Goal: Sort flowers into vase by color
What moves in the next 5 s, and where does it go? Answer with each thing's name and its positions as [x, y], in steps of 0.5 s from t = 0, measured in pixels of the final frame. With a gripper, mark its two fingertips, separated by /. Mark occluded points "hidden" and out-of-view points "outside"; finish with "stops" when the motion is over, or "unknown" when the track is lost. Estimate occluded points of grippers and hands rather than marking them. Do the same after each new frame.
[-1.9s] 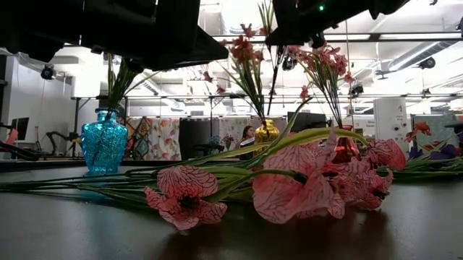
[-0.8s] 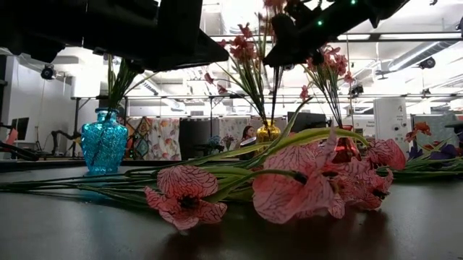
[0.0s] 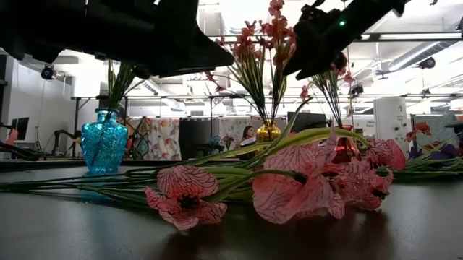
purple flower bunch: [418, 163] [418, 163] [418, 163] [416, 165] [413, 166] [402, 151] [377, 78] [275, 12] [210, 16] [228, 21] [236, 25]
pink flower bunch: [242, 181] [242, 181] [242, 181] [238, 181] [233, 181] [230, 181] stops
left gripper: [234, 59]/[230, 64] [260, 64]/[246, 78] [340, 97]/[307, 101] [343, 131]/[317, 131] [347, 165]/[327, 160] [322, 141]/[312, 138] [283, 78]/[278, 78] [231, 15]/[227, 16] [226, 0]/[222, 0] [242, 1]/[238, 1] [247, 2]/[244, 4]
right gripper: [284, 73]/[297, 78] [312, 72]/[322, 79] [347, 75]/[353, 72] [374, 84]/[380, 80] [402, 92]/[407, 89] [403, 85]/[408, 83] [387, 75]/[392, 74] [344, 47]/[349, 49] [287, 12]/[295, 12] [270, 2]/[277, 0] [273, 0]/[275, 0]

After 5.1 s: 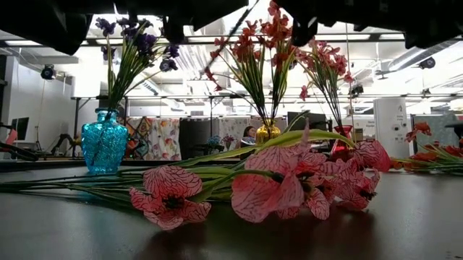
purple flower bunch: [237, 25] [272, 42] [274, 45] [247, 32] [213, 16] [127, 25] [120, 32] [113, 39] [108, 46] [106, 51] [103, 55]
left gripper: [248, 2]/[245, 4] [266, 4]/[263, 7] [279, 9]/[275, 12] outside outside outside outside outside [118, 15]/[114, 18] [116, 23]/[112, 26] [114, 31]/[110, 34]
right gripper: [273, 0]/[275, 0] [266, 31]/[269, 34] [266, 39]/[269, 43] [274, 33]/[280, 25] [284, 24]/[294, 1] [282, 37]/[289, 17] [281, 36]/[288, 15] [281, 34]/[287, 13] stops

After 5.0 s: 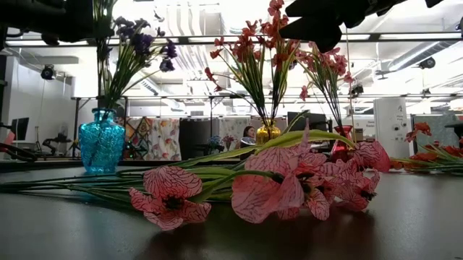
purple flower bunch: [103, 55] [103, 59] [100, 66] [102, 66] [104, 65] [104, 66] [105, 70] stops
left gripper: [114, 31]/[110, 34] [114, 33]/[111, 36] [114, 35]/[98, 31] [116, 19]/[98, 18] outside outside outside outside outside outside outside
right gripper: [279, 32]/[286, 11] [279, 32]/[286, 11] [281, 36]/[287, 15] [282, 40]/[288, 19] [283, 41]/[289, 20] [284, 43]/[290, 22] [285, 47]/[291, 25] [285, 47]/[291, 25] [286, 48]/[292, 27] [288, 52]/[294, 31] [292, 54]/[302, 32]

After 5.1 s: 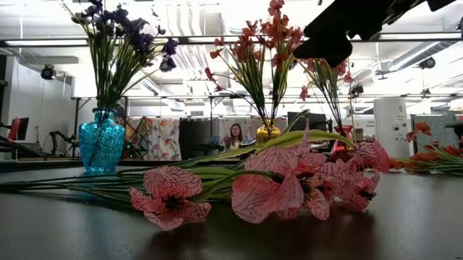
pink flower bunch: [229, 181] [229, 181] [229, 181] [229, 181] [229, 181] [228, 182] [218, 182] [210, 159] [141, 13] [188, 32] [193, 29]
left gripper: outside outside outside outside [79, 109]/[80, 99] [73, 189]/[92, 166] [69, 194]/[83, 178] [82, 168]/[89, 163] [123, 12]/[127, 9] [153, 44]/[157, 38] [180, 32]/[184, 27]
right gripper: [293, 54]/[304, 32] [297, 56]/[308, 34] [312, 58]/[323, 38] [327, 61]/[338, 42] [357, 80]/[355, 57] [398, 116]/[370, 83] [397, 117]/[371, 84] [390, 116]/[365, 79] [347, 115]/[348, 85] [323, 79]/[358, 43] [309, 73]/[343, 34]

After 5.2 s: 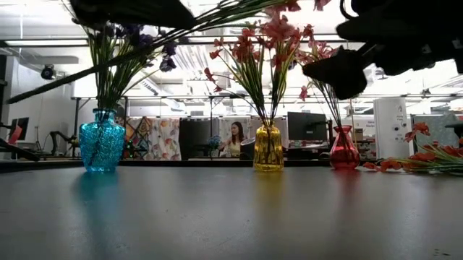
pink flower bunch: [195, 27] [213, 35] [221, 36] [223, 37] [223, 52] [225, 60] [250, 66] [281, 63] [319, 51] [358, 39] [355, 39]
left gripper: [191, 27]/[195, 23] [213, 37]/[216, 32] [212, 34]/[216, 30] [213, 35]/[216, 31] [211, 35]/[216, 27] [209, 36]/[225, 24] [201, 17]/[214, 5] [186, 35]/[189, 16] [189, 34]/[194, 18] [193, 32]/[200, 21] [197, 29]/[204, 19]
right gripper: [303, 70]/[336, 30] [249, 44]/[256, 4] [232, 56]/[221, 15] [226, 49]/[219, 24] [221, 45]/[219, 39] [226, 46]/[225, 41] [250, 51]/[251, 46] [286, 36]/[287, 32] [318, 29]/[320, 28] [349, 22]/[352, 24] [347, 23]/[350, 25]

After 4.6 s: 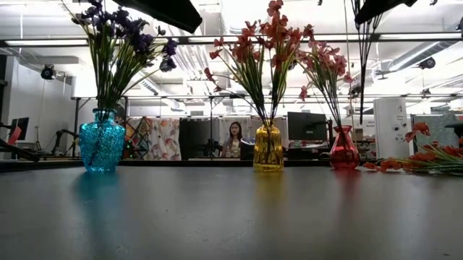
pink flower bunch: [365, 36] [353, 40] [345, 44] [344, 50] [344, 57] [343, 60] [343, 63] [343, 66] [342, 72] [342, 77] [343, 84]
left gripper: [193, 32]/[201, 21] [198, 28]/[205, 19] [200, 25]/[207, 17] [200, 25]/[207, 17] [200, 25]/[207, 17] [200, 34]/[204, 24] [199, 46]/[201, 32] [197, 56]/[198, 40] [192, 59]/[192, 44] [192, 59]/[192, 44] [191, 63]/[191, 48]
right gripper: [355, 21]/[359, 23] [344, 23]/[348, 25] [338, 28]/[341, 30] [338, 37]/[341, 38] [338, 45]/[341, 47] [338, 50]/[341, 52] [338, 54]/[341, 56] [338, 59]/[341, 61] [336, 66]/[341, 67] [334, 67]/[342, 69] [346, 69]/[363, 70]

